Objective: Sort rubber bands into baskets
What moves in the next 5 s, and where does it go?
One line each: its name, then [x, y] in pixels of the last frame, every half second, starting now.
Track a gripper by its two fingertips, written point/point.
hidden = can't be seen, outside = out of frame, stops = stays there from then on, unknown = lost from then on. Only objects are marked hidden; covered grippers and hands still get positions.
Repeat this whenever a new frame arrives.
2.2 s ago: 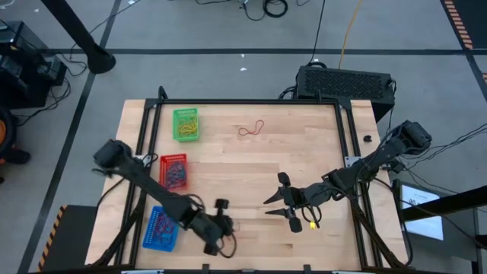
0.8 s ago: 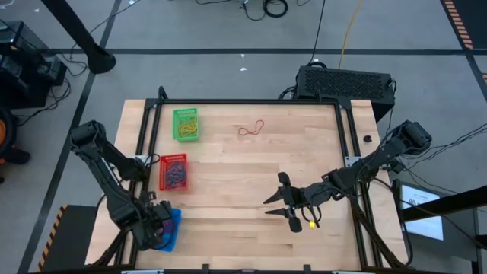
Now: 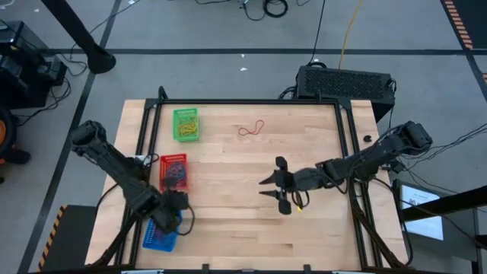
red rubber band: [252, 129] [252, 129] [252, 129] [252, 129] [252, 129] [239, 135] [223, 142] [211, 167] [183, 204] [171, 216] [161, 227]
robot's left gripper: [180, 201]/[180, 207] [226, 166]/[226, 172] [248, 137]/[248, 142] [246, 130]/[247, 134] [238, 134]/[239, 138] [237, 138]/[237, 138] [223, 140]/[223, 140] [202, 163]/[202, 163] [176, 200]/[176, 200] [153, 212]/[153, 212] [153, 233]/[153, 233]
robot's right gripper: [260, 192]/[259, 185] [258, 179]/[259, 171] [265, 180]/[265, 173] [266, 172]/[267, 165] [264, 171]/[265, 164] [263, 174]/[263, 166] [262, 173]/[263, 166] [261, 177]/[261, 170] [262, 187]/[262, 180] [263, 192]/[263, 185] [263, 192]/[263, 185]

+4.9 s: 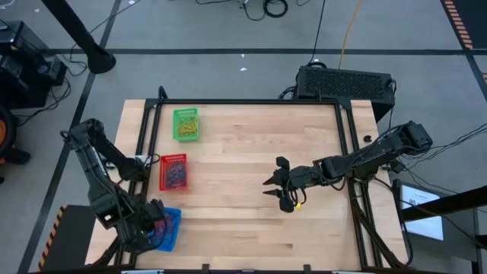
robot's left gripper: [152, 229]/[152, 229] [154, 228]/[154, 228] [163, 219]/[163, 221] [183, 206]/[183, 212] [217, 187]/[217, 192] [191, 151]/[192, 156] [179, 142]/[179, 147] [187, 155]/[187, 159] stops
robot's right gripper: [263, 192]/[263, 185] [262, 192]/[262, 185] [262, 191]/[262, 184] [261, 191]/[261, 183] [259, 179]/[259, 172] [268, 160]/[268, 152] [281, 147]/[283, 141] [293, 151]/[294, 146] [296, 159]/[298, 154] stops

